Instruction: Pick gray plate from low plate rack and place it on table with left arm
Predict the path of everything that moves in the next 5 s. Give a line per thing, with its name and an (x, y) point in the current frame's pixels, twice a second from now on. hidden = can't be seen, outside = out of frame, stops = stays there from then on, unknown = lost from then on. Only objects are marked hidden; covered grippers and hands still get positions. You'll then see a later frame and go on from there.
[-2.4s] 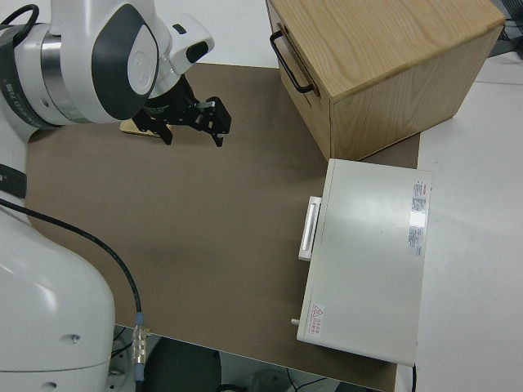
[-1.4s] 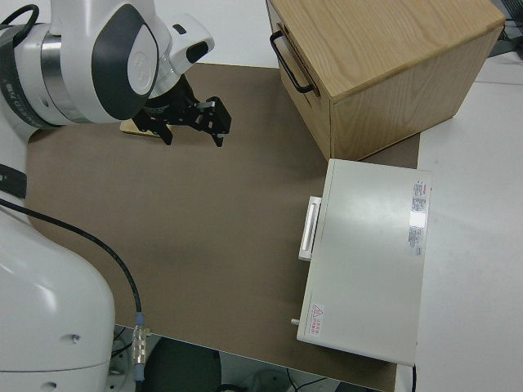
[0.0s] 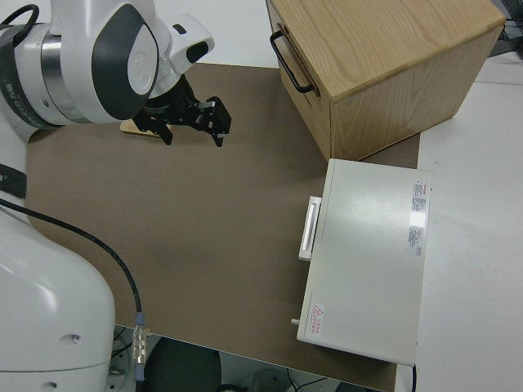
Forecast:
gray plate: hidden hidden hidden hidden hidden (15, 199) (23, 206) (27, 208) (32, 210) (35, 212) (39, 214)

